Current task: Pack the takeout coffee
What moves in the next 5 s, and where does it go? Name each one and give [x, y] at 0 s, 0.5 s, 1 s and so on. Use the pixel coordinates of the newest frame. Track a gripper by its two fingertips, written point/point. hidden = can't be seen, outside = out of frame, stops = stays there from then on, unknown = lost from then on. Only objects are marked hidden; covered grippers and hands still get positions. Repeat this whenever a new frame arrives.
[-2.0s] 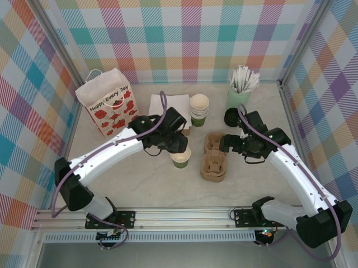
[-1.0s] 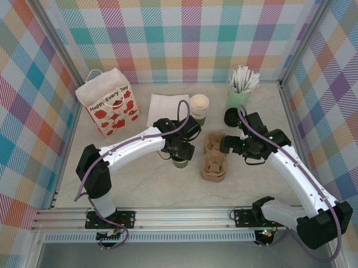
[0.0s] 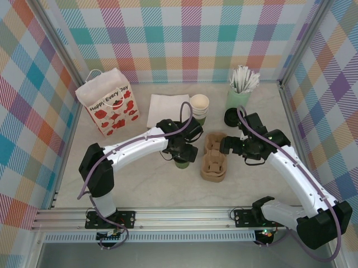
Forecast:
robot's left gripper: [173, 151]/[190, 157] [172, 149]/[192, 156] [164, 146]/[184, 149] [160, 157]/[176, 154] [162, 157]/[177, 154] [163, 157]/[178, 155] [164, 157]/[178, 155] [166, 158]/[177, 156] [164, 157]/[177, 154] [156, 151]/[172, 147] [149, 155]/[166, 150]
robot's right gripper: [224, 148]/[245, 152] [223, 148]/[244, 152] [211, 143]/[224, 145] [192, 146]/[202, 147] [187, 150]/[195, 150] [188, 150]/[193, 150] [188, 151]/[193, 151] [189, 151]/[193, 151] [190, 148]/[196, 148] [185, 149]/[197, 150] [180, 150]/[190, 152]

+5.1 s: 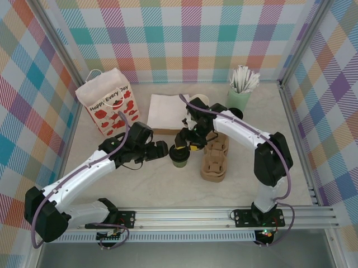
green paper cup: [180, 157] [171, 154] [171, 154] [171, 154] [177, 155] [180, 156] stops
black cup lid: [180, 153] [171, 149] [170, 149] [170, 150] [176, 151] [179, 152] stops
robot's left gripper: [148, 155]/[165, 150] [142, 156]/[159, 149] [150, 152]/[165, 142] [160, 149]/[173, 140] [168, 154]/[181, 146] [172, 158]/[187, 150] [165, 149]/[178, 141] [166, 153]/[178, 146] [166, 153]/[178, 147] [166, 152]/[178, 146] [159, 141]/[173, 135]
robot's right gripper: [177, 148]/[188, 150] [169, 143]/[178, 145] [177, 137]/[190, 137] [193, 145]/[210, 145] [194, 146]/[212, 146] [195, 147]/[210, 147] [188, 151]/[200, 152] [187, 153]/[197, 154] [186, 154]/[195, 155] [186, 153]/[197, 154] [181, 145]/[200, 144]

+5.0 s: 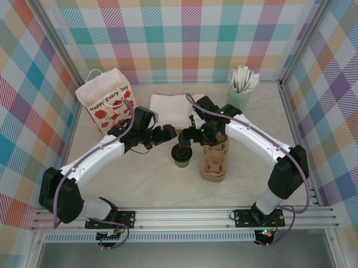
green paper cup: [182, 156] [182, 156] [182, 156] [182, 156] [182, 156] [183, 156] [188, 153] [212, 137] [242, 134] [245, 134] [244, 136]
black cup lid: [182, 152] [182, 152] [182, 152] [182, 152] [182, 152] [183, 152] [188, 149] [214, 133] [245, 130] stops
robot's left gripper: [160, 141]/[174, 135] [134, 151]/[149, 144] [129, 161]/[145, 154] stops
robot's right gripper: [182, 145]/[200, 144] [175, 149]/[194, 144] [173, 155]/[191, 145] [173, 157]/[191, 147] [173, 159]/[191, 149] [175, 160]/[190, 152] [179, 156]/[195, 148] [213, 129]/[232, 127] [241, 131]/[260, 133] [237, 132]/[254, 134] [235, 134]/[252, 136]

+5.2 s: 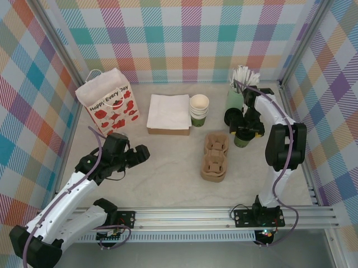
red and white paper bag: [109, 103] [109, 103] [109, 103] [109, 103] [109, 103] [109, 103] [109, 103] [109, 104] [108, 105] [107, 107] [119, 128]
robot's left gripper: [129, 160]/[146, 153] [128, 160]/[146, 152] [128, 157]/[146, 149] [127, 150]/[147, 143] [120, 135]/[142, 130] [106, 107]/[129, 102] [95, 92]/[118, 90] [107, 93]/[126, 93] [114, 93]/[121, 93] [112, 93]/[113, 93] [108, 112]/[109, 112]
robot's right gripper: [234, 134]/[253, 136] [236, 132]/[256, 134] [241, 125]/[262, 128] [242, 126]/[263, 131] [237, 132]/[256, 136] [235, 131]/[254, 134] [235, 134]/[254, 137] [234, 135]/[253, 139] [233, 135]/[252, 139] stops

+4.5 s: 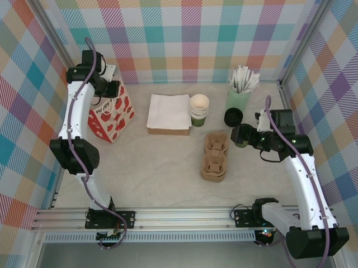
red and white paper bag: [107, 107] [119, 128] [132, 149] [140, 155] [149, 151] [157, 148] stops
brown pulp cup carrier: [215, 156] [215, 156] [215, 156] [215, 156] [215, 156] [215, 156] [215, 154] [215, 147] [214, 122] [210, 110] [207, 112]
robot's left gripper: [115, 93]/[115, 93] [106, 108]/[107, 108] [124, 133]/[125, 133] [162, 140]/[162, 140] [170, 131]/[178, 132] [161, 127]/[181, 129] [153, 125]/[174, 126] [150, 128]/[172, 129] [158, 125]/[178, 127] [182, 123]/[196, 126] [191, 125]/[196, 126]
robot's right gripper: [233, 135]/[251, 139] [232, 134]/[250, 140] [232, 134]/[250, 140] [232, 138]/[248, 144] [225, 150]/[236, 156] [220, 158]/[228, 161] [222, 162]/[225, 163] [223, 160]/[224, 160] [224, 133]/[224, 133] [218, 124]/[218, 124] [217, 124]/[217, 124]

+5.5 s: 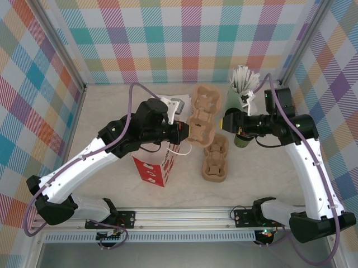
brown pulp cup carrier: [204, 116] [204, 121] [205, 128] [205, 129] [205, 129] [206, 128] [184, 128] [161, 127] [152, 128] stops
robot's left gripper: [189, 129]/[190, 130] [191, 136]/[191, 136] [191, 137]/[192, 137] [191, 137]/[192, 137] [191, 137]/[192, 137] [178, 132]/[187, 134] [128, 141]/[143, 138] [117, 154]/[132, 149] [126, 151]/[139, 145] [130, 154]/[140, 150] [132, 156]/[140, 152]
robot's right gripper: [220, 124]/[227, 127] [212, 125]/[224, 116] [202, 130]/[213, 118] [203, 131]/[212, 121] [203, 130]/[209, 124] [204, 131]/[209, 125] [188, 120]/[192, 115] [160, 128]/[163, 124] [152, 131]/[155, 128] [150, 132]/[153, 129] [154, 132]/[157, 129]

